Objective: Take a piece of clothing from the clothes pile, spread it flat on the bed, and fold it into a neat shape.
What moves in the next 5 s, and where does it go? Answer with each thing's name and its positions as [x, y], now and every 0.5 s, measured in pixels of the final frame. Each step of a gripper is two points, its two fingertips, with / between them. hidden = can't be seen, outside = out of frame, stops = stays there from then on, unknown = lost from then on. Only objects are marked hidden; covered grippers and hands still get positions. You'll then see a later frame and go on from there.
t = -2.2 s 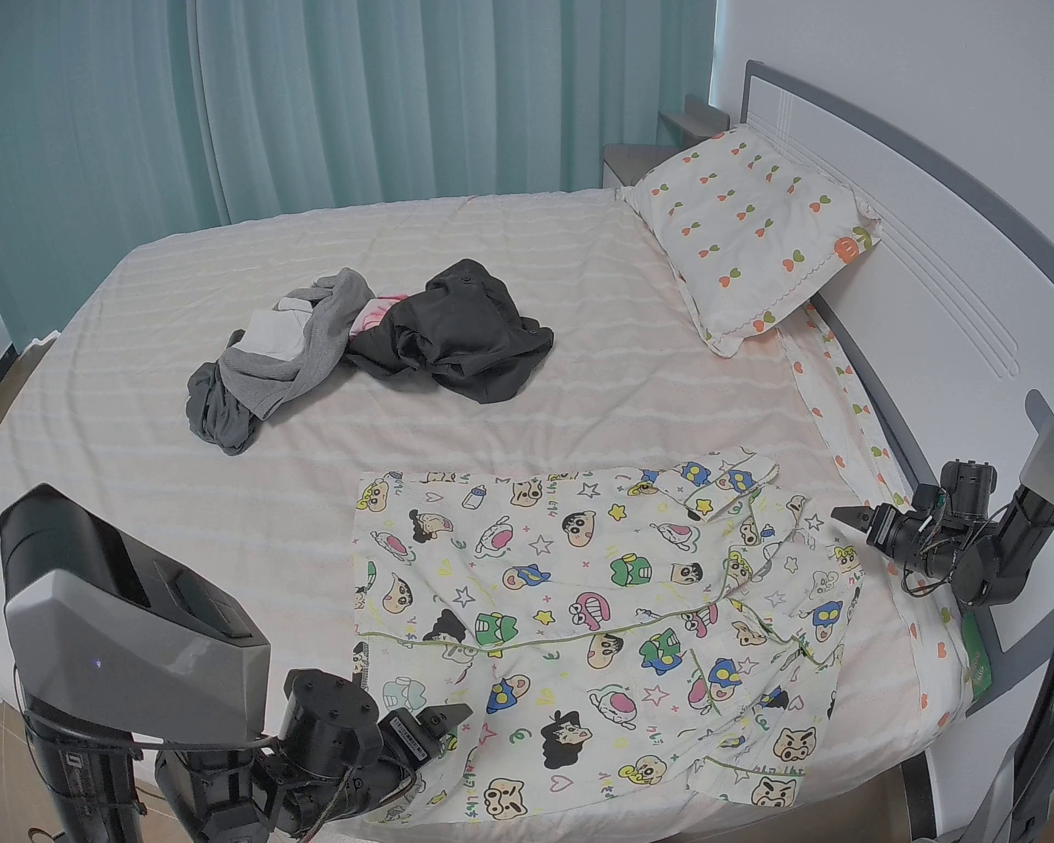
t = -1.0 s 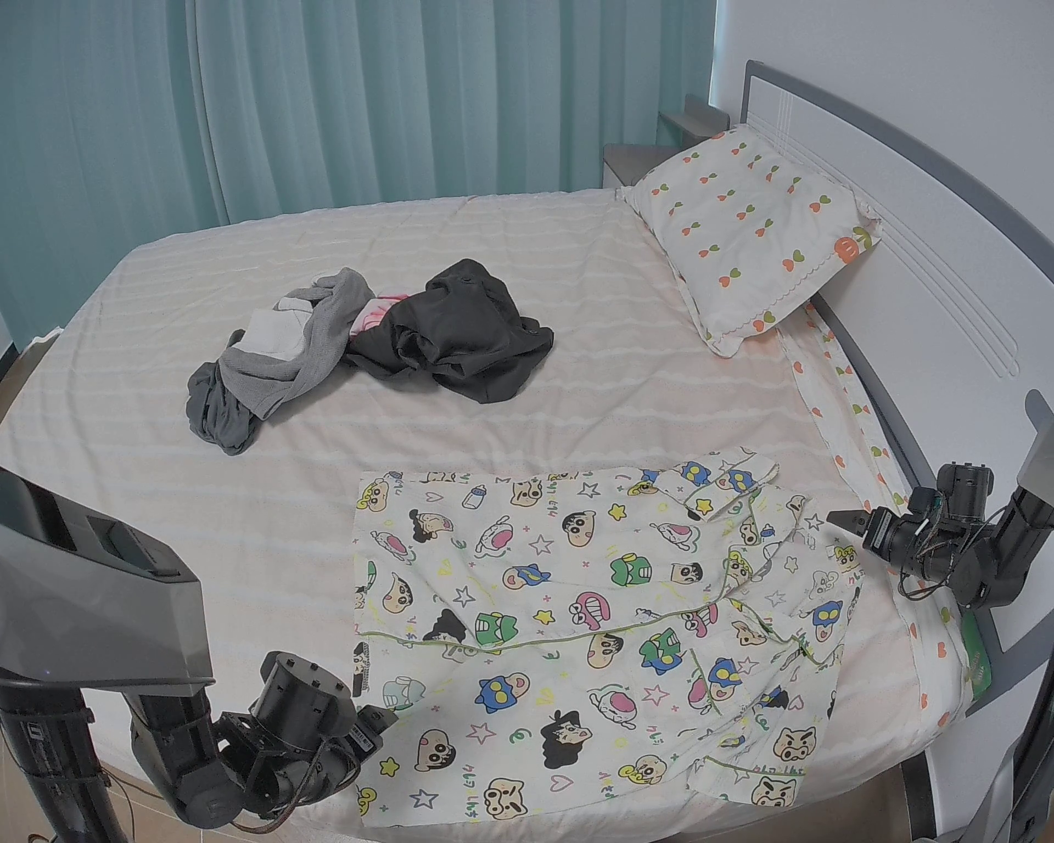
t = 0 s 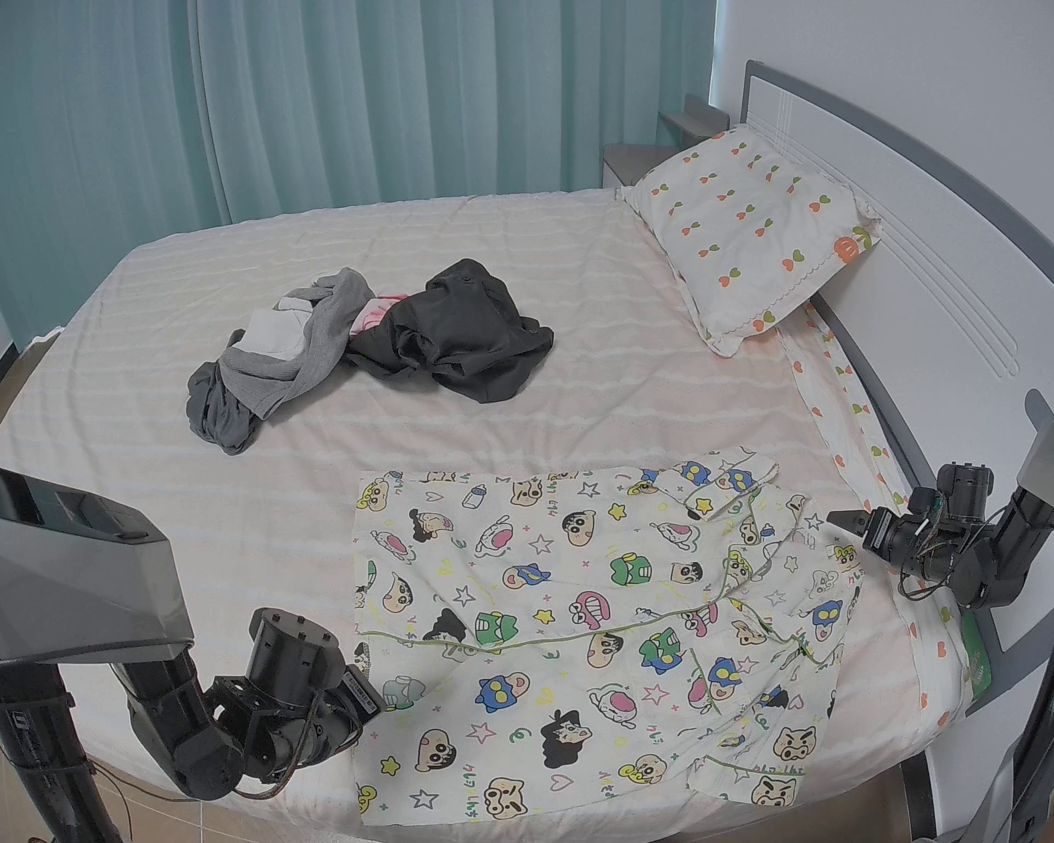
white cartoon-print shirt: [596, 634] [596, 634] [596, 633] [595, 628] [595, 632] [595, 634] [595, 634] [595, 634] [595, 634] [595, 634] [593, 606]
robot's left gripper: [367, 702]/[370, 700] [362, 709]/[416, 672] [408, 711]/[437, 694] [390, 646]/[394, 645] [330, 653]/[414, 635] [341, 707]/[418, 681] [352, 720]/[414, 674] [355, 679]/[404, 625] [328, 654]/[362, 590] [328, 675]/[367, 617] [344, 691]/[382, 630]

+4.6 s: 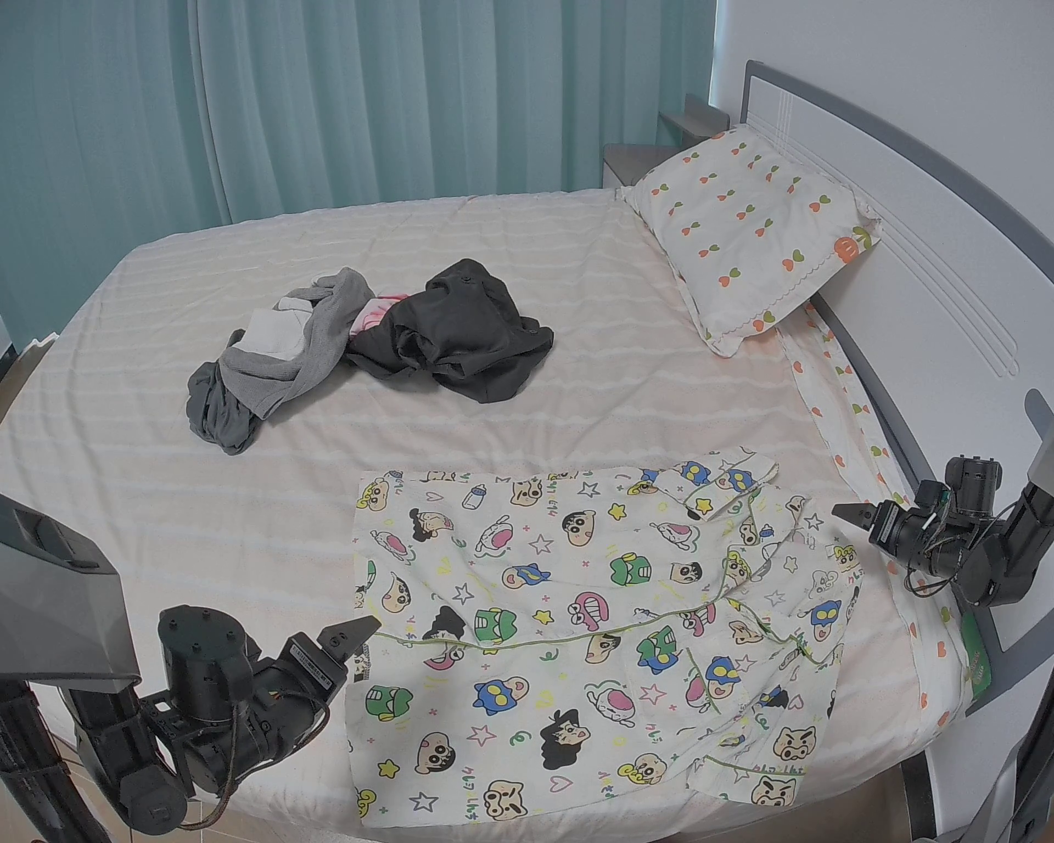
white cartoon-print shirt: [595, 634] [593, 599] [591, 565] [590, 552] [590, 545] [591, 545] [594, 546] [596, 548] [596, 548] [597, 554] [598, 568]
robot's left gripper: [333, 681]/[373, 623] [345, 691]/[383, 631] [345, 691]/[383, 631] [348, 695]/[387, 635] [348, 700]/[388, 642] [348, 702]/[389, 645] [347, 712]/[391, 658] [324, 686]/[368, 634] [304, 640]/[342, 583] [311, 616]/[353, 554] [314, 575]/[352, 507]
robot's right gripper: [835, 511]/[872, 538] [836, 537]/[874, 564] [825, 601]/[865, 615] [802, 601]/[841, 614] [760, 621]/[802, 629] [778, 640]/[779, 640] [809, 647]/[811, 647] [829, 665]/[831, 664] [830, 676]/[839, 673] [814, 667]/[858, 651] [819, 625]/[863, 617]

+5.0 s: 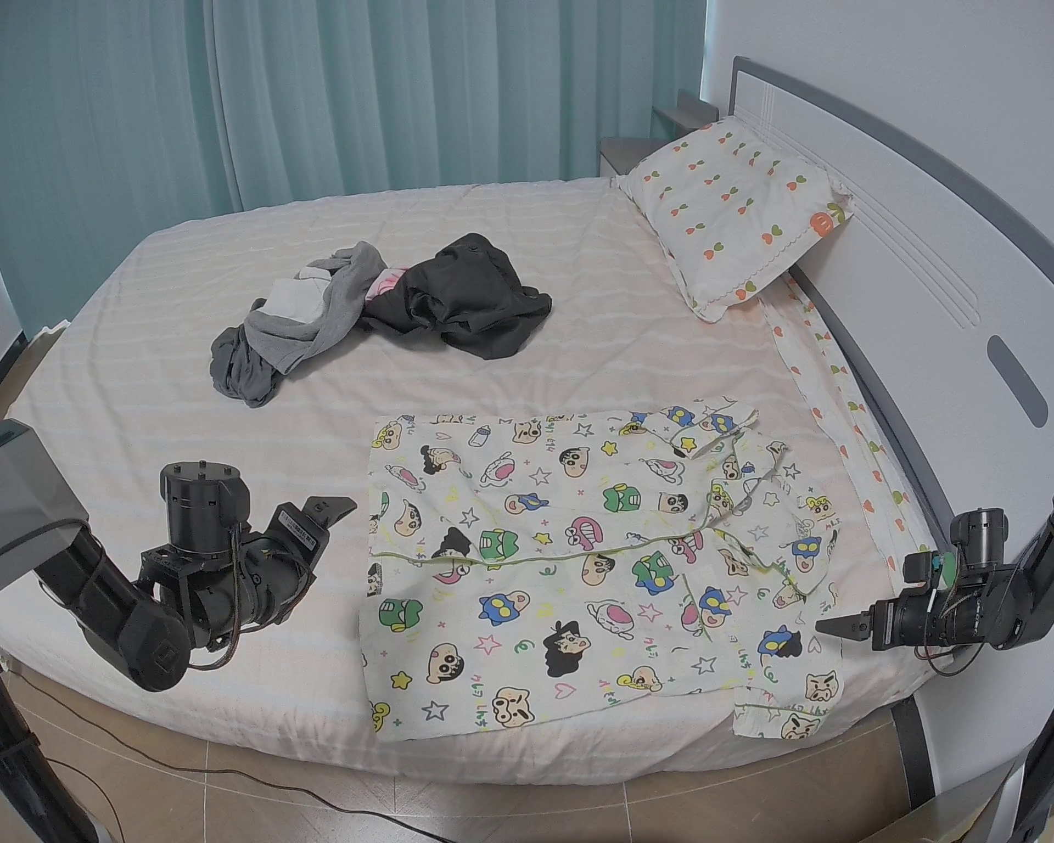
white cartoon-print shirt: [598, 568] [599, 629] [601, 650] [602, 670] [603, 682] [603, 682] [603, 682] [598, 672] [592, 661] [588, 654] [587, 654]
robot's left gripper: [314, 575]/[352, 507] [317, 558]/[362, 497] [308, 545]/[354, 488] [311, 541]/[359, 487] [334, 527]/[385, 487] [342, 535]/[392, 498] [374, 527]/[389, 516] [370, 493]/[372, 492] [347, 458]/[349, 456] [337, 442]/[339, 440] [334, 457]/[349, 445]

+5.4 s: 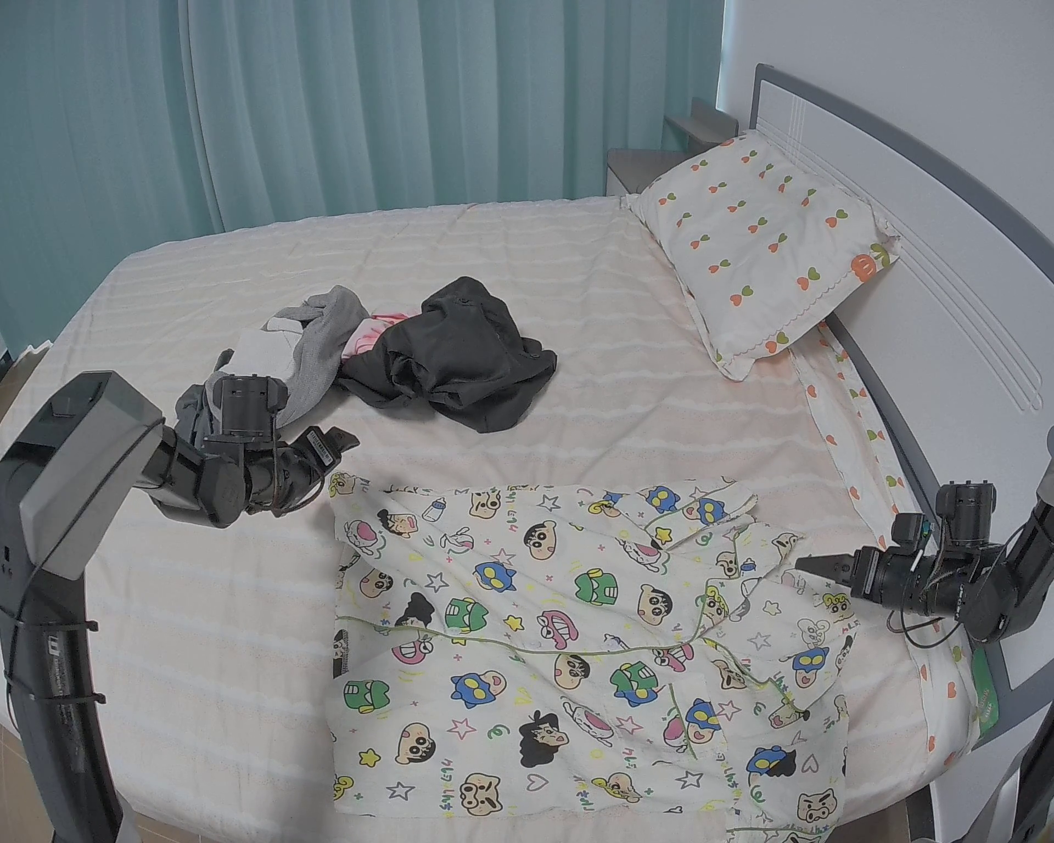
robot's left gripper: [306, 490]/[355, 445] [293, 570]/[334, 508] [307, 599]/[339, 529] [306, 603]/[339, 533] [307, 604]/[339, 534] [308, 607]/[340, 537] [310, 612]/[343, 543] [314, 617]/[348, 548] stops
robot's right gripper: [799, 565]/[838, 580] [750, 480]/[794, 515] [690, 476]/[737, 522] [657, 491]/[707, 536] [638, 479]/[688, 526] [637, 378]/[679, 432] [641, 368]/[686, 412] [617, 373]/[680, 395] [598, 424]/[668, 419] [618, 401]/[687, 402] [620, 424]/[690, 414]

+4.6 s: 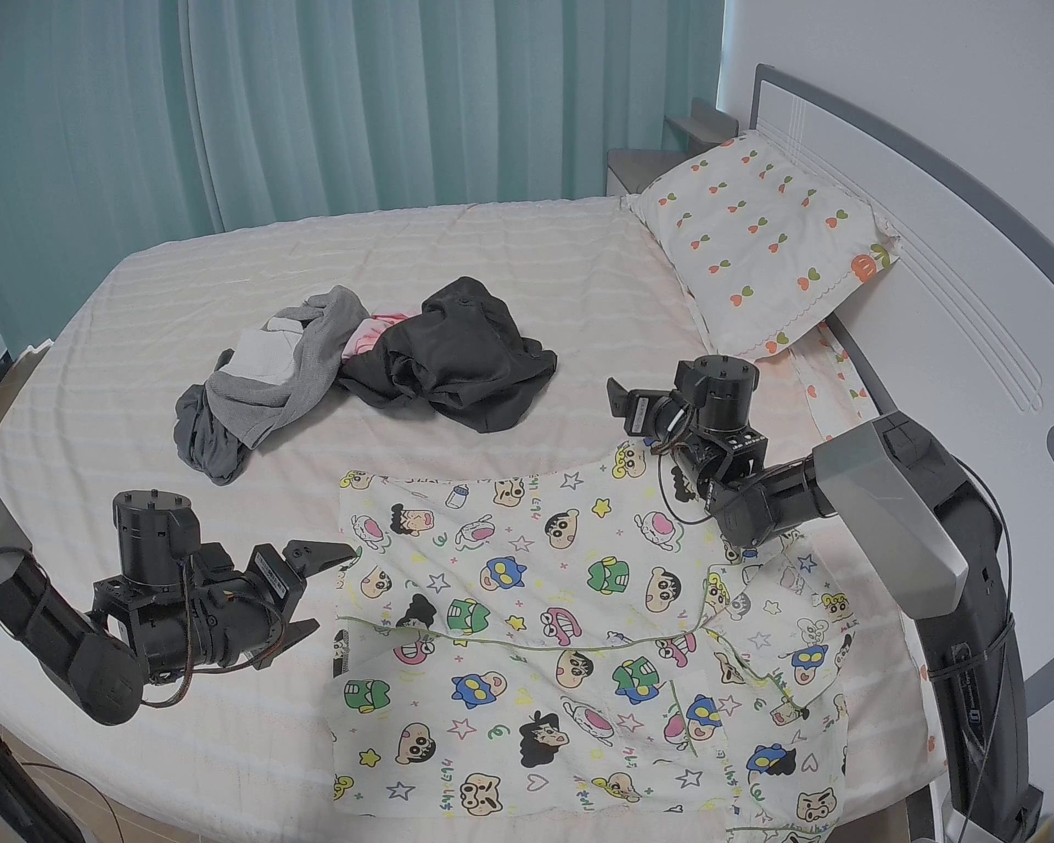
white cartoon-print shirt: [593, 637] [593, 637] [593, 637] [593, 637] [593, 637] [594, 636] [595, 633] [596, 632] [594, 611] [591, 563] [589, 534]
robot's left gripper: [317, 622]/[352, 554] [317, 622]/[352, 555] [319, 625]/[354, 558] [329, 631]/[363, 562] [330, 633]/[364, 564] [333, 636]/[367, 568] [334, 638]/[368, 570] [335, 639]/[370, 572] [346, 657]/[384, 592] [346, 676]/[388, 614] [345, 686]/[391, 628]
robot's right gripper: [618, 383]/[688, 389] [620, 431]/[690, 418] [667, 473]/[728, 472] [710, 482]/[762, 488] [690, 489]/[736, 493] [722, 476]/[725, 476] [740, 462]/[742, 462] [723, 452]/[773, 470] [774, 506]/[818, 535] [798, 555]/[836, 582] [794, 591]/[836, 610]

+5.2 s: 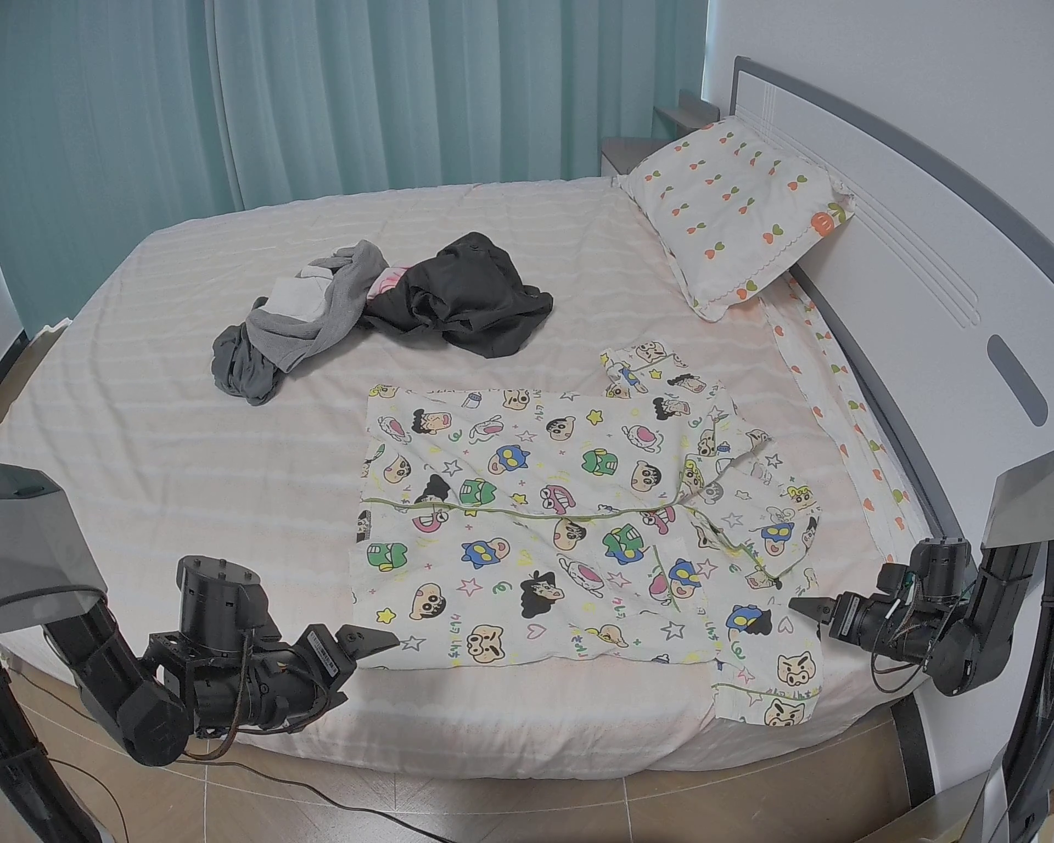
robot's left gripper: [345, 695]/[394, 641] [348, 704]/[399, 652] [349, 703]/[399, 652] [349, 703]/[399, 651] [339, 698]/[391, 648] [338, 699]/[391, 650] [338, 699]/[391, 650] [329, 690]/[381, 641] [319, 689]/[375, 648] [317, 657]/[373, 617] [339, 647]/[394, 608]
robot's right gripper: [792, 602]/[836, 619] [781, 662]/[827, 658] [769, 685]/[814, 677] [749, 696]/[794, 684] [751, 701]/[794, 689] [757, 704]/[800, 691] [774, 708]/[776, 707] [783, 684]/[784, 683] [787, 673]/[788, 672] [784, 686]/[784, 685] [784, 687]/[785, 687]

